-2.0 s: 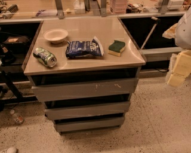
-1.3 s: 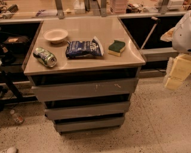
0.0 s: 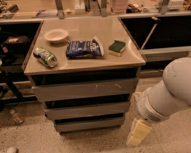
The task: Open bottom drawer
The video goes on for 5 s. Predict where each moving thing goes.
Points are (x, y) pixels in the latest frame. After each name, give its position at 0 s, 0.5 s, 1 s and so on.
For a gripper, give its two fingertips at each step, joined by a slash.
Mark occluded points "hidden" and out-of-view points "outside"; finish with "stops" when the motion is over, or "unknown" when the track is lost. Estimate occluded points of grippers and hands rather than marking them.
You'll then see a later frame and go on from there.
robot gripper with yellow fingers: (133, 94)/(130, 146) (132, 102)/(128, 149) (127, 120)/(122, 152) (124, 130)/(119, 152) (121, 133)/(116, 152) (118, 139)/(111, 152) (117, 139)/(109, 152) (116, 137)/(107, 152) (116, 132)/(105, 152) (114, 131)/(102, 152) (114, 129)/(101, 151)

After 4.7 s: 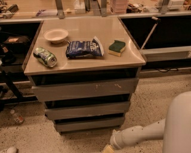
robot gripper with yellow fingers: (114, 130)/(101, 152) (114, 128)/(101, 151) (113, 127)/(100, 148) (113, 125)/(99, 146) (110, 122)/(97, 142) (108, 118)/(97, 138) (106, 116)/(95, 135) (105, 116)/(95, 135) (105, 117)/(94, 136) (105, 118)/(95, 138) (107, 120)/(96, 141)

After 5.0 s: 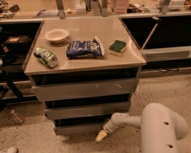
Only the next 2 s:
gray bottom drawer: (90, 125) (90, 127) (90, 130) (90, 133) (91, 136)
robot gripper with yellow fingers: (107, 120)/(96, 141) (108, 123)/(98, 145) (108, 127)/(99, 149) (108, 132)/(102, 152) (111, 138)/(105, 152)

